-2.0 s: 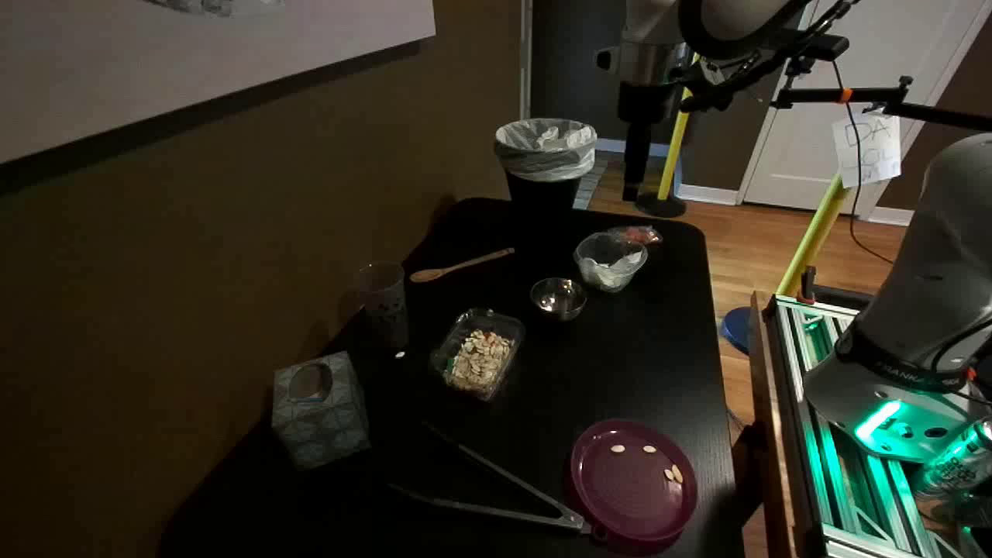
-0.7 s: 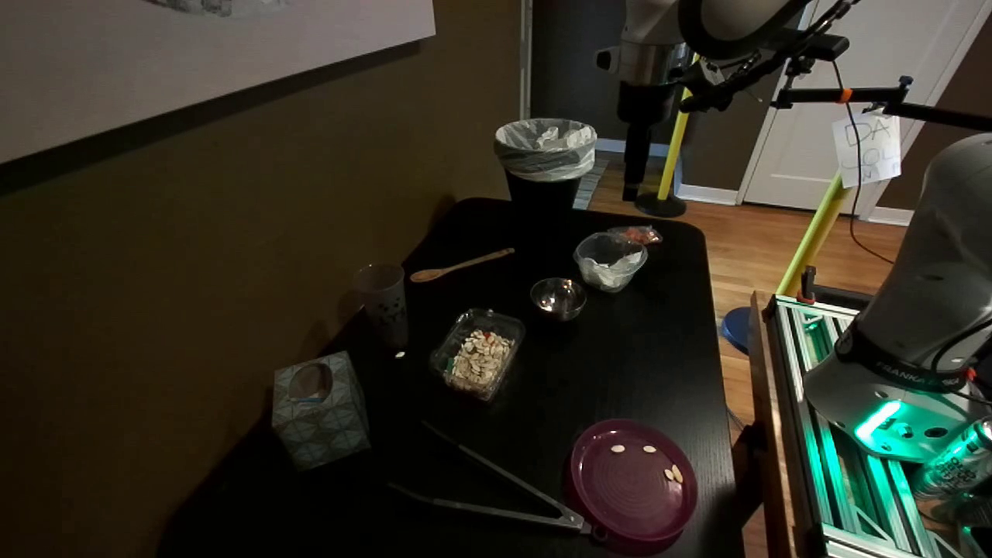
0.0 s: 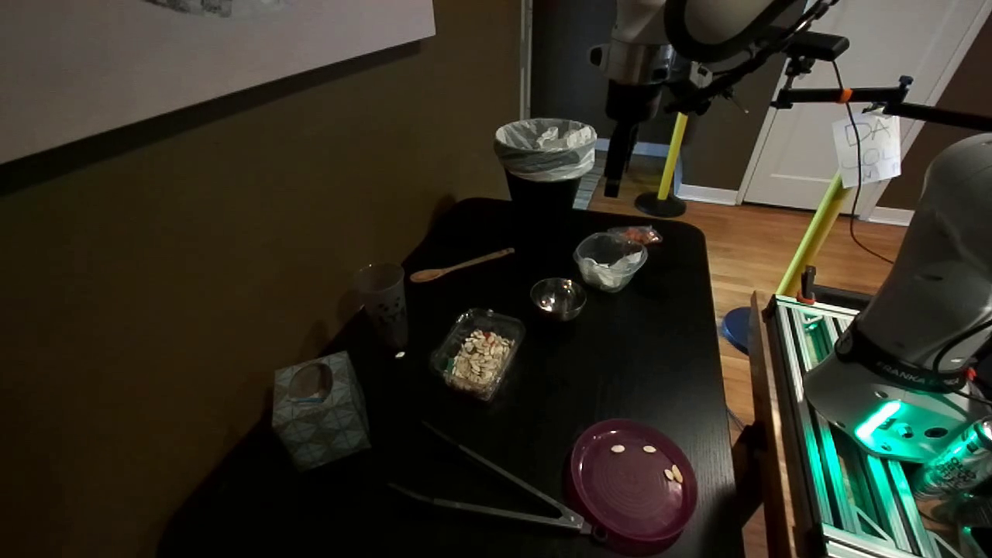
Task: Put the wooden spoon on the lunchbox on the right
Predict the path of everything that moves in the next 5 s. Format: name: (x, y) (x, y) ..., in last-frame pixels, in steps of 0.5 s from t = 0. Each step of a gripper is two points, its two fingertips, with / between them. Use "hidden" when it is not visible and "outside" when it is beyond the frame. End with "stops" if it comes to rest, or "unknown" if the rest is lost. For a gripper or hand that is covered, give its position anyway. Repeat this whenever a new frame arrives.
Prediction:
gripper: (621, 171)/(613, 195) (591, 143)/(573, 163) (590, 130)/(579, 144) (589, 130)/(577, 144) (572, 139)/(561, 153) (520, 170)/(512, 186) (510, 179)/(503, 195) (486, 201)/(483, 216) (473, 226)/(474, 241) (478, 232)/(482, 249) (464, 251)/(471, 270)

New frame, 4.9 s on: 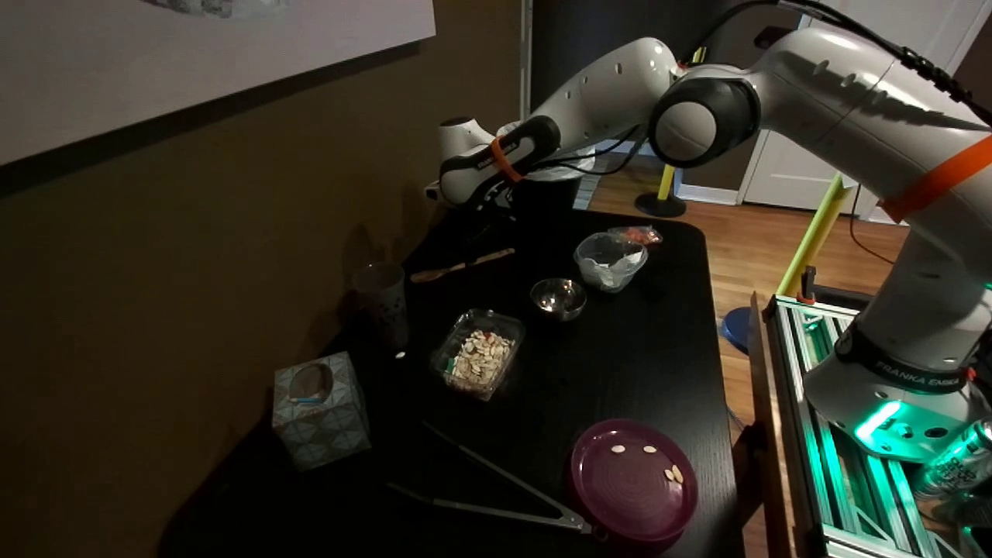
wooden spoon: (459, 265) (459, 265) (459, 265) (459, 265) (459, 265) (459, 265) (459, 265) (459, 265) (451, 262) (442, 258) (436, 248)
gripper: (465, 251)/(472, 270) (462, 246)/(471, 266) (455, 254)/(472, 272) (470, 254)/(485, 272) (478, 249)/(494, 266) (478, 239)/(493, 257) (489, 240)/(505, 257) (502, 254)/(511, 262) (500, 258)/(506, 262) (478, 248)/(484, 252) (479, 242)/(484, 246)

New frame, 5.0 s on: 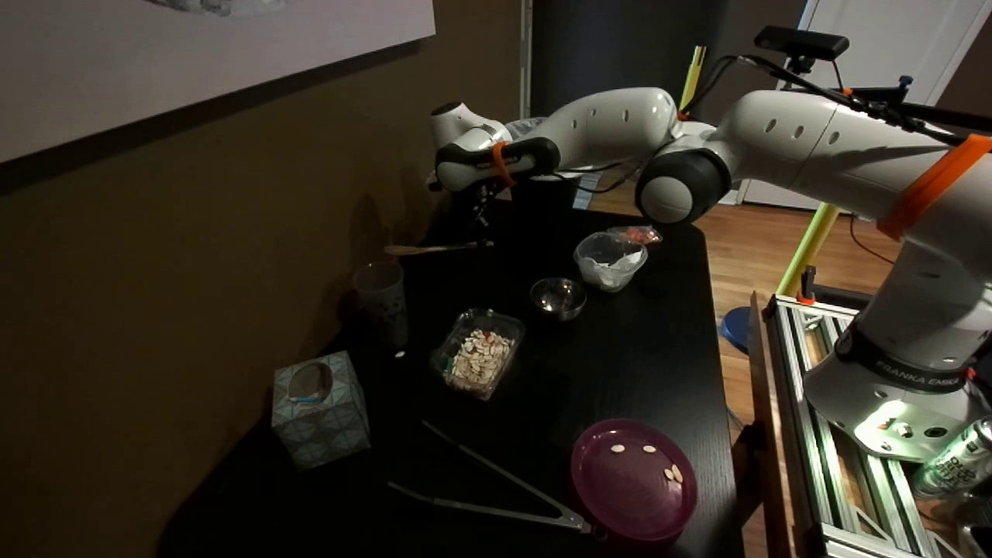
wooden spoon: (436, 248) (427, 239) (420, 243) (419, 242) (419, 235) (420, 227) (420, 223) (414, 211) (408, 183) (408, 183) (421, 194)
gripper: (479, 242)/(484, 246) (461, 242)/(467, 246) (441, 251)/(449, 255) (436, 253)/(444, 257) (443, 252)/(451, 256) (442, 246)/(449, 250) (440, 240)/(447, 245) (443, 231)/(449, 235) (445, 214)/(449, 218) (446, 215)/(449, 218) (444, 225)/(448, 229)

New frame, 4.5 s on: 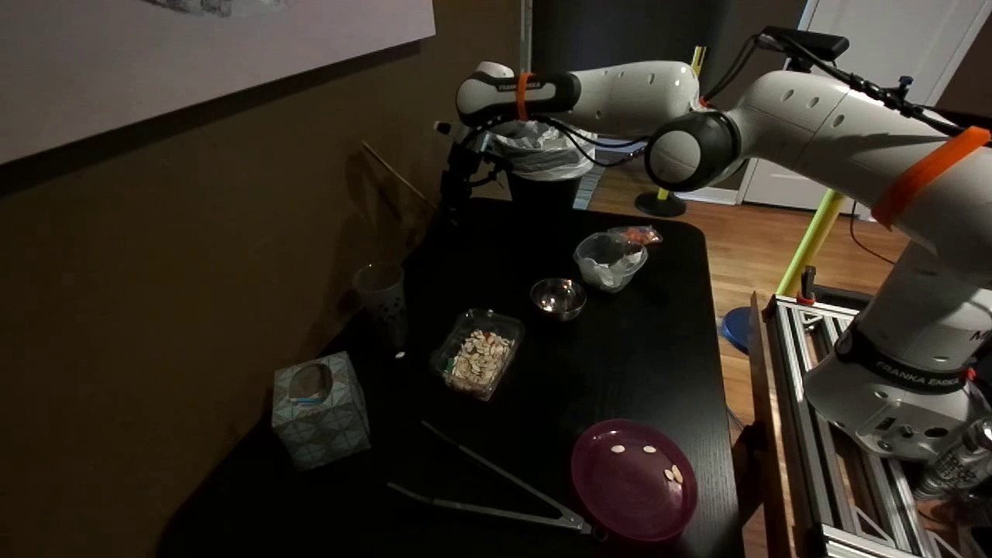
wooden spoon: (408, 183) (422, 195) (437, 206) (451, 217) (451, 216) (445, 224) (445, 228) (452, 227) (459, 225) (460, 223) (455, 211)
gripper: (445, 215)/(449, 219) (445, 225)/(449, 229) (466, 230)/(470, 233) (491, 241)/(496, 242) (490, 240)/(496, 241) (487, 240)/(491, 242) (493, 246)/(493, 249) (505, 246)/(502, 250) (506, 237)/(502, 241) (506, 233)/(502, 238) (499, 223)/(495, 228)

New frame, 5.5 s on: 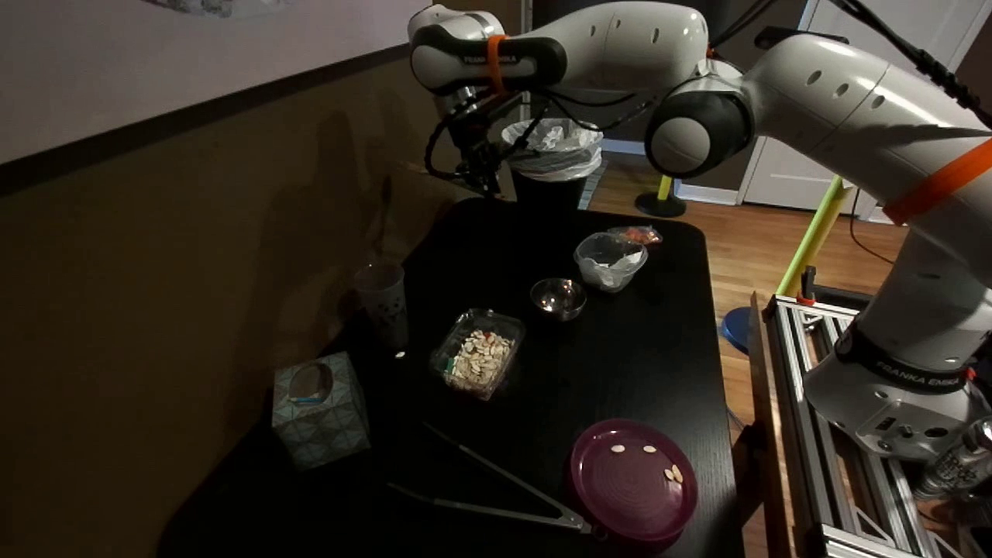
wooden spoon: (453, 181) (462, 184) (472, 187) (481, 189) (490, 184) (497, 193) (502, 196) (510, 224) (526, 242) (546, 248) (559, 264)
gripper: (499, 192)/(493, 197) (529, 191)/(524, 196) (533, 191)/(527, 196) (525, 192)/(519, 197) (526, 192)/(517, 194) (534, 200)/(525, 201) (537, 203)/(529, 204) (546, 225)/(538, 227) (559, 238)/(550, 243) (572, 248)/(563, 254) (577, 244)/(565, 252)

